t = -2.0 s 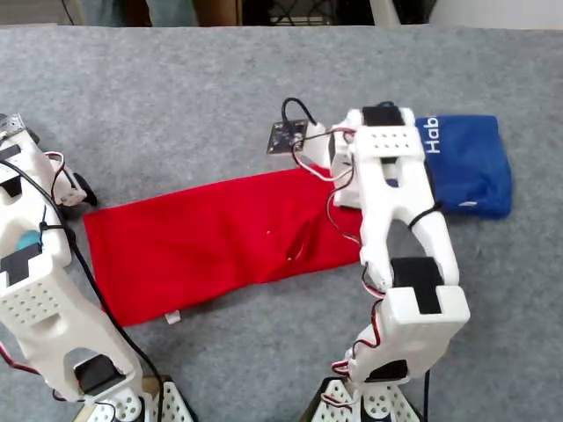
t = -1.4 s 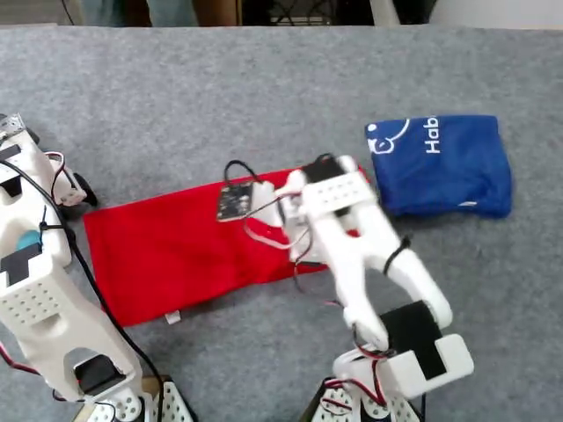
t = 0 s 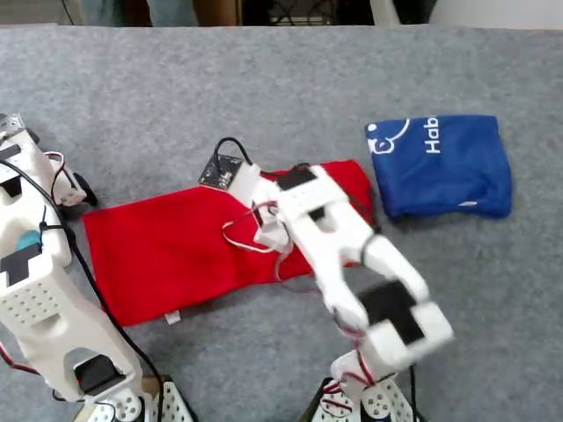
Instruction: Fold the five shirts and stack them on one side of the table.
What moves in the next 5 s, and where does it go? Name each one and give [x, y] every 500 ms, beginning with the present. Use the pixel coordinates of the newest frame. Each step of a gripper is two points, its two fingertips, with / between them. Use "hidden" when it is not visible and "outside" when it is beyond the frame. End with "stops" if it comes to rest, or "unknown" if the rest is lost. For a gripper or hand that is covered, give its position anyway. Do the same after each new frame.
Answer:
red shirt: [225, 238] [225, 238] [225, 238] [225, 238] [225, 238] [225, 238] [219, 242] [212, 244] [227, 241] [251, 236] [273, 229]
left gripper: [95, 205]/[90, 206] [95, 205]/[90, 206] [95, 205]/[90, 206] [95, 205]/[90, 206] [87, 208]/[69, 212] [120, 246]/[83, 268] [110, 264]/[94, 274] [95, 263]/[88, 267] [135, 246]/[128, 248] [206, 221]/[199, 221] [289, 198]/[281, 196]
right gripper: [274, 241]/[281, 235] [274, 213]/[281, 207] [287, 230]/[293, 224] [287, 224]/[293, 218] [316, 217]/[322, 211] [319, 228]/[325, 222] [318, 230]/[325, 224] [319, 219]/[325, 213] [389, 179]/[396, 172] [467, 159]/[475, 153] [509, 174]/[517, 168]

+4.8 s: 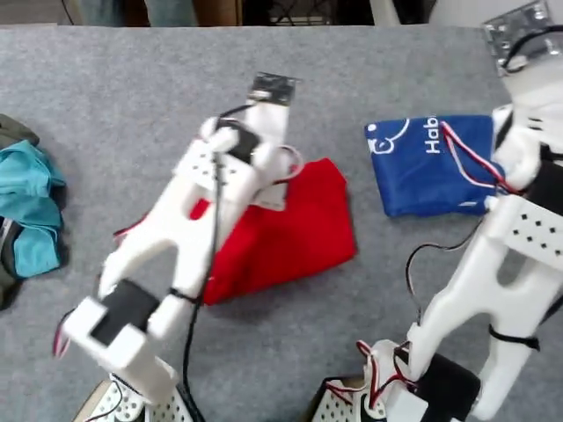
red shirt: [268, 231] [279, 226] stops
left gripper: [267, 200]/[259, 200] [323, 193]/[315, 192] [335, 189]/[323, 186] [224, 180]/[210, 182] [114, 171]/[98, 177] [101, 187]/[84, 193] [106, 196]/[89, 202] stops
right gripper: [505, 173]/[513, 167] [515, 176]/[523, 170] [515, 176]/[523, 170] [403, 185]/[410, 178] [291, 193]/[298, 187] [262, 219]/[269, 214] [281, 238]/[288, 233] [333, 249]/[340, 244] [333, 221]/[340, 215] [286, 207]/[293, 201] [363, 240]/[369, 234]

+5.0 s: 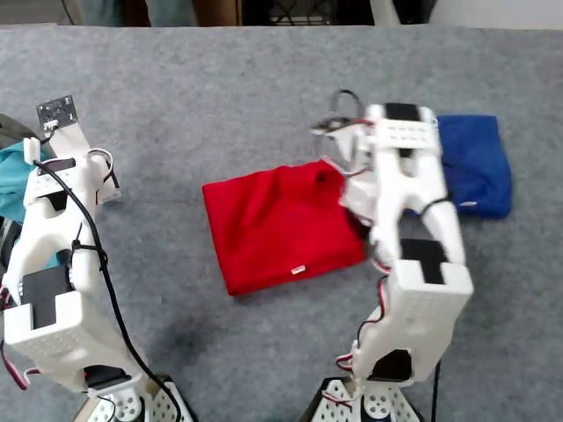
left gripper: [109, 196]/[92, 202] [109, 196]/[92, 202] [159, 193]/[142, 197] [232, 193]/[216, 193] [235, 199]/[220, 198] stops
right gripper: [363, 240]/[369, 234] [358, 206]/[365, 200] [343, 231]/[350, 226] [339, 207]/[346, 201] [322, 166]/[329, 159] [347, 141]/[355, 134] [318, 163]/[326, 157] [332, 167]/[339, 160] [340, 147]/[347, 141] [340, 204]/[347, 198] [356, 265]/[364, 258]

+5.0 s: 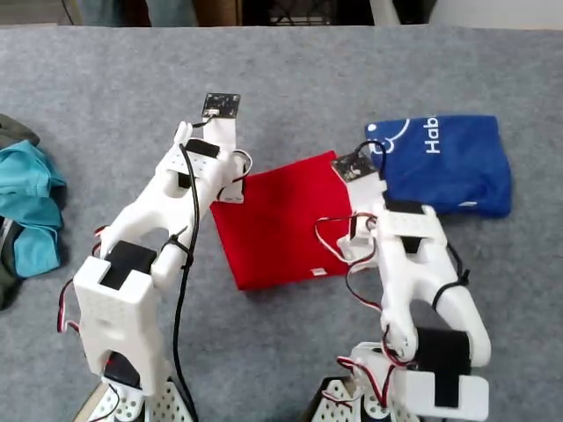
red shirt: [289, 221] [286, 222] [286, 222] [286, 222] [286, 222] [285, 223] [284, 226] [284, 227] [285, 226] [287, 224] [356, 158]
left gripper: [234, 199]/[219, 198] [227, 178]/[212, 178] [165, 187]/[149, 190] [143, 222]/[128, 226] stops
right gripper: [356, 265]/[364, 258] [358, 253]/[368, 248] [353, 263]/[376, 262] [318, 255]/[354, 263] [318, 257]/[346, 263] [320, 258]/[349, 263] [321, 258]/[358, 262] [319, 253]/[358, 255] [318, 251]/[350, 251] [326, 244]/[350, 244] [395, 156]/[404, 156]

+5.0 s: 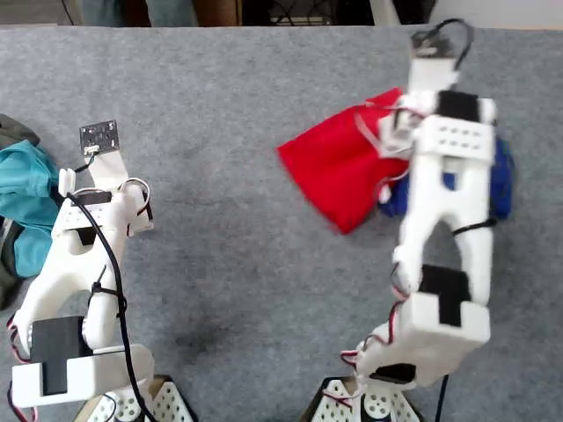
red shirt: [356, 158] [413, 161] [437, 163] stops
dark olive shirt: [11, 200] [11, 200] [11, 200] [11, 200] [11, 200] [10, 198] [18, 181] [102, 150] [280, 176] [273, 200] [273, 200]
left gripper: [143, 225]/[128, 229] [143, 225]/[128, 229] [132, 221]/[116, 226] outside outside outside outside [84, 125]/[75, 131] [217, 136]/[205, 141] [126, 197]/[97, 217] outside
right gripper: [395, 156]/[404, 156] [463, 164]/[472, 166] [494, 150]/[510, 155] [472, 140]/[495, 147] [429, 142]/[459, 148] [405, 145]/[444, 149] [404, 147]/[445, 151] [399, 154]/[449, 156] [389, 159]/[435, 159] [339, 183]/[369, 171] [245, 197]/[278, 174]

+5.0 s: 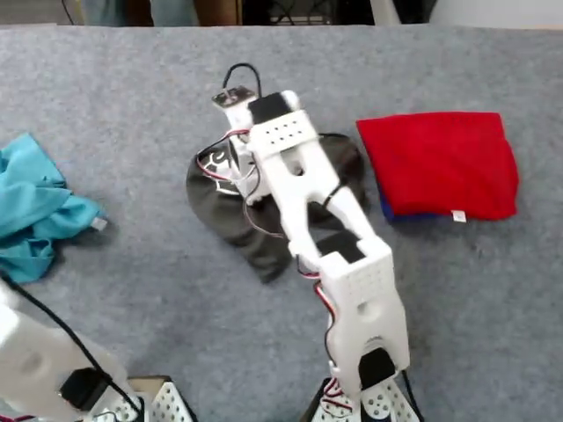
dark olive shirt: [273, 200] [271, 201] [244, 233] [234, 247] [235, 249] [236, 251] [239, 238] [246, 214] stops
turquoise shirt: [37, 211] [35, 214] [35, 214] [35, 213] [35, 213] [35, 212] [46, 207] stops
right gripper: [245, 197]/[278, 174] [253, 197]/[262, 190] [247, 207]/[257, 199] [251, 228]/[261, 219] [261, 255]/[270, 248] [271, 283]/[279, 277] [264, 232]/[272, 226] [262, 190]/[271, 184] [275, 209]/[291, 201] [291, 244]/[316, 232] [283, 269]/[304, 263]

